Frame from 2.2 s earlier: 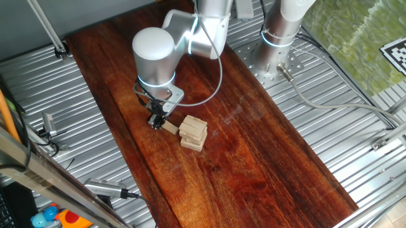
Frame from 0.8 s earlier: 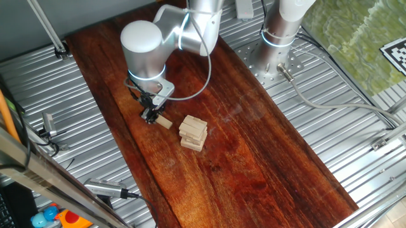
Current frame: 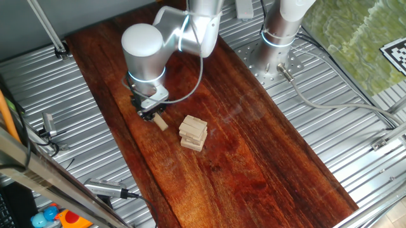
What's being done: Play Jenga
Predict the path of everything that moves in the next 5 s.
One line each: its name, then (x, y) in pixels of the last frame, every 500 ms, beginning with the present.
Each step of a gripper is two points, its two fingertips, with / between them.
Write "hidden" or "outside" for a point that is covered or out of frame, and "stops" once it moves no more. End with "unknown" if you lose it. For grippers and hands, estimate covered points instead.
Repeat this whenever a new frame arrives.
wooden Jenga block: (159, 121) (155, 124) (153, 125) stops
gripper: (157, 117)/(153, 120) (154, 119)/(149, 122) (152, 121)/(147, 123) (151, 122)/(146, 125) (151, 122)/(146, 125) (153, 121)/(144, 125) (153, 117)/(144, 122) (154, 115)/(145, 119) (152, 115)/(149, 115) stops

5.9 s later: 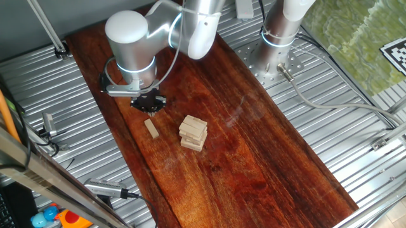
gripper: (154, 114)/(151, 114) (163, 118)/(163, 118) (178, 122)/(178, 122) (183, 122)/(183, 122) (182, 120)/(182, 120) (180, 118)/(180, 118) (177, 115)/(177, 115) (172, 114)/(172, 114) (166, 114)/(166, 114) (163, 112)/(163, 112) (162, 112)/(162, 112)

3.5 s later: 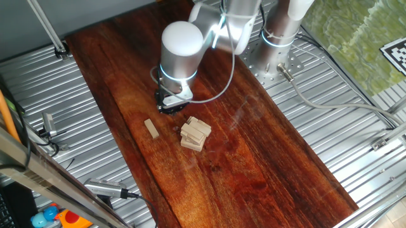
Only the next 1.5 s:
gripper: (172, 114)/(172, 114) (166, 114)/(166, 114) (163, 112)/(163, 112) (162, 112)/(162, 112)

